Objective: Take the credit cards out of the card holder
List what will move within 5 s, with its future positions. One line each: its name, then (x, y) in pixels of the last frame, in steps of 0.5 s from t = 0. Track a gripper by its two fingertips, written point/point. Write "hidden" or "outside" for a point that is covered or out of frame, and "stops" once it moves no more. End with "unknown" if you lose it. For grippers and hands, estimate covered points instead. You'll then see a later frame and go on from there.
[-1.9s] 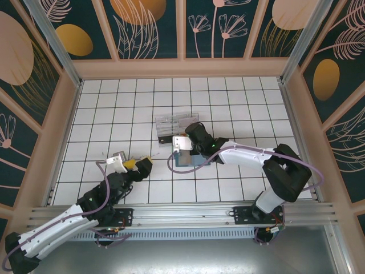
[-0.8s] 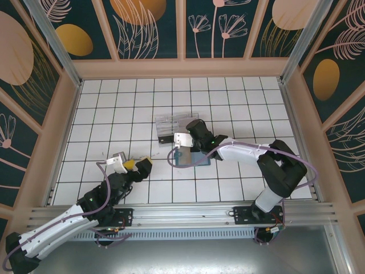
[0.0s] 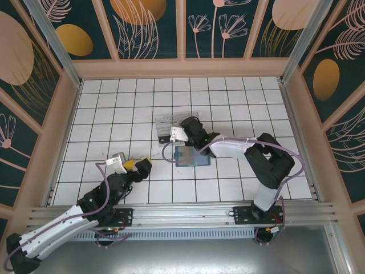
robot's left gripper: (133, 160)/(147, 157) (133, 160)/(146, 156) (141, 162)/(154, 160) (167, 160)/(175, 159) (179, 160)/(186, 159) (181, 157)/(188, 157) (179, 157)/(186, 157) (180, 158)/(187, 158) (183, 158)/(194, 157) (185, 159)/(198, 158) (186, 157)/(199, 156)
robot's right gripper: (189, 131)/(189, 122) (187, 129)/(190, 122) (193, 137)/(201, 133) (206, 153)/(211, 152) (205, 153)/(210, 153) (205, 155)/(210, 154) stops

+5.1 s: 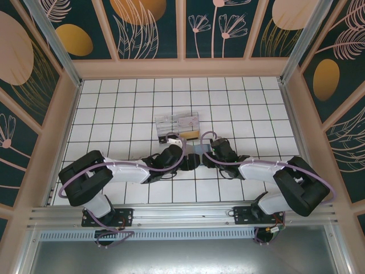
robot's left gripper: (188, 157)/(200, 157) (199, 156)/(209, 156) (191, 154)/(200, 153) (179, 157)/(187, 156) (189, 155)/(197, 154) (201, 156)/(208, 155) (191, 151)/(196, 150) (183, 157)/(183, 157) stops
robot's right gripper: (204, 156)/(209, 155) (218, 149)/(223, 150) (215, 151)/(221, 152) (200, 146)/(204, 146) (204, 147)/(209, 147) (215, 148)/(220, 148) (207, 150)/(212, 150) (193, 150)/(195, 150) (192, 152)/(194, 152) stops

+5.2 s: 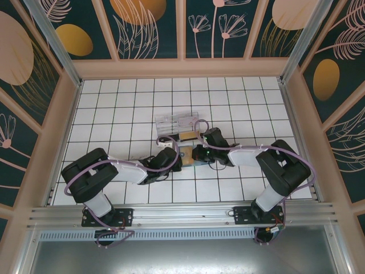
gold credit card: (187, 155) (192, 154) (192, 154) (198, 152) (209, 148) (202, 142) (181, 149) hidden hidden hidden hidden
robot's left gripper: (181, 159)/(181, 159) (181, 159)/(182, 159) (182, 158)/(182, 158) (182, 158)/(182, 158) (182, 158)/(182, 158) (168, 152)/(176, 150) (141, 157)/(153, 155) (137, 158)/(148, 156) stops
robot's right gripper: (192, 153)/(193, 153) (197, 152)/(199, 152) (194, 152)/(197, 153) (200, 151)/(201, 151) (214, 147)/(214, 147) (204, 138)/(204, 138) (183, 148)/(183, 147) (189, 141)/(189, 141) (190, 138)/(190, 138) (191, 136)/(191, 135) (189, 134)/(189, 129)

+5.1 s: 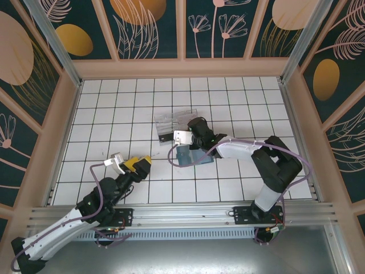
robot's right gripper: (189, 134)/(189, 129) (188, 128)/(189, 124) (190, 132)/(190, 128) (185, 126)/(186, 121) (185, 131)/(186, 125) (187, 133)/(187, 129) (187, 132)/(187, 131) (187, 132)/(187, 131) (188, 129)/(188, 127) (187, 125)/(187, 125) (187, 125)/(187, 125)

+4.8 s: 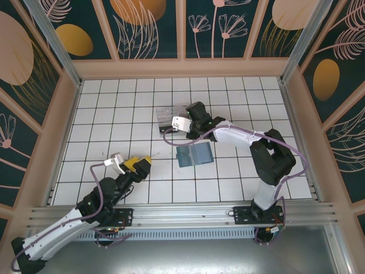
clear acrylic card stand: (178, 120) (178, 120) (178, 120) (178, 120) (177, 119) (176, 118) (176, 118) (176, 118) (176, 118) (174, 118) (171, 117)
robot's left gripper: (136, 157)/(147, 156) (136, 157)/(147, 156) (136, 157)/(147, 156) (136, 157)/(147, 156) (136, 157)/(147, 156) (136, 157)/(146, 155) (139, 150)/(153, 146) (148, 124)/(157, 121) (152, 121)/(160, 119) (151, 122)/(157, 121) (142, 121)/(150, 119)

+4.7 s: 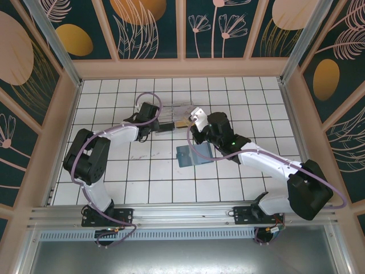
clear acrylic card stand: (173, 118) (169, 117) (166, 116) stops
gold credit card: (193, 126) (185, 129) (176, 133) hidden hidden hidden hidden hidden (177, 123) stops
gold credit card: (185, 123) (181, 123) (177, 123) hidden hidden hidden hidden hidden hidden hidden hidden
robot's left gripper: (147, 122)/(154, 120) (140, 119)/(147, 118) (137, 113)/(153, 110) (130, 120)/(147, 116) (128, 125)/(143, 120) stops
robot's right gripper: (190, 122)/(191, 122) (185, 126)/(185, 126) (176, 133)/(176, 132) (175, 130)/(175, 130) (178, 127)/(178, 126) (175, 124)/(175, 124) (176, 125)/(176, 124) (177, 122)/(178, 117) (177, 120)/(178, 113) (177, 117)/(179, 111) (177, 110)/(183, 99)

